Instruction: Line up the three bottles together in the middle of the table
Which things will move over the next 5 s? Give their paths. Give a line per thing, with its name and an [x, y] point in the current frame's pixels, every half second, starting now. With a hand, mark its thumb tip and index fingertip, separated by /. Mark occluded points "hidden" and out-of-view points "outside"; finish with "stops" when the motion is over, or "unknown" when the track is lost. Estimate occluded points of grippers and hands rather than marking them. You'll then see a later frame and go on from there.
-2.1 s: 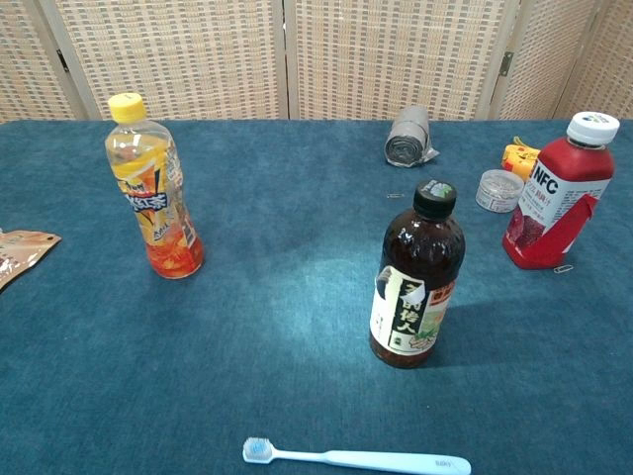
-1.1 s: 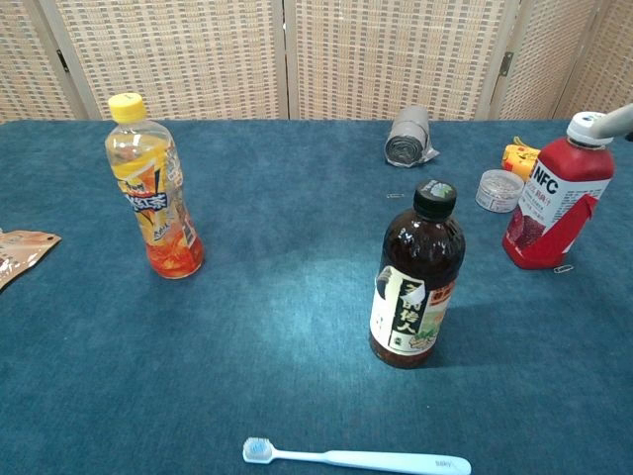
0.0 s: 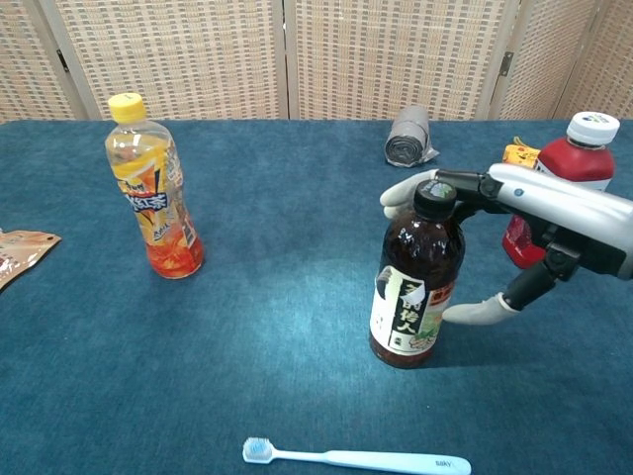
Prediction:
dark brown tea bottle with black cap: [415, 278] [413, 277] [406, 241] [399, 198] [375, 190] [364, 198] [360, 204] stops
right robot hand: [444, 315]/[382, 200] [420, 303]/[370, 201] [408, 264]/[372, 181] [396, 218]/[373, 148] [370, 206]/[349, 143] [360, 213]/[340, 151] [369, 214]/[344, 127] [407, 191]/[375, 58] [540, 130]/[540, 13] [618, 123]/[620, 18] [616, 156]/[610, 51]

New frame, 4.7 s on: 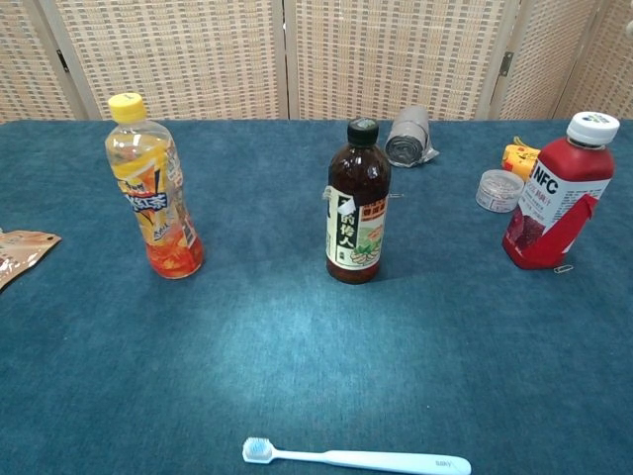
red NFC juice bottle with white cap: [559, 195] [559, 195] [559, 195] [556, 191] [522, 185] [477, 198] [470, 204] stops
right robot hand: [631, 134]/[627, 29] [604, 170]/[599, 67] [573, 204]/[566, 105] [547, 209]/[538, 135] [510, 205]/[503, 142] [466, 217]/[456, 158] [463, 220]/[453, 122] [502, 196]/[482, 72] [631, 139]/[623, 20] outside outside

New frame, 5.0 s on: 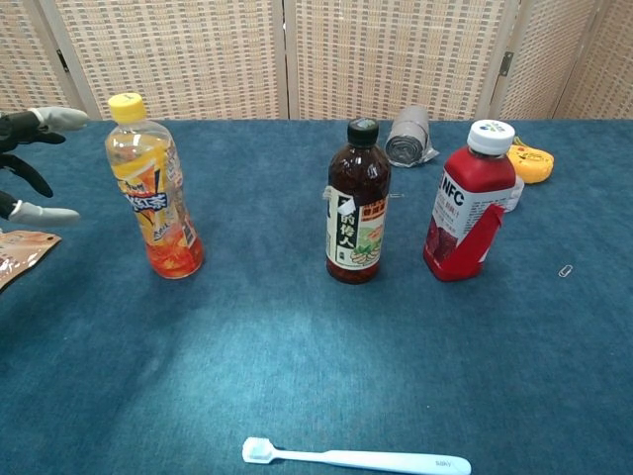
iced tea bottle with yellow cap: [154, 191] [154, 191] [157, 191] [171, 188] [202, 189] [231, 192] [247, 195] stops
left robot hand: [78, 217]/[87, 118] [137, 225]/[146, 142] [168, 223]/[168, 160] [195, 212]/[183, 154] [228, 213]/[215, 153] [258, 219]/[246, 155] [274, 223]/[263, 158] [273, 225]/[269, 151] [239, 232]/[248, 141] [149, 238]/[169, 135] [57, 240]/[84, 131]

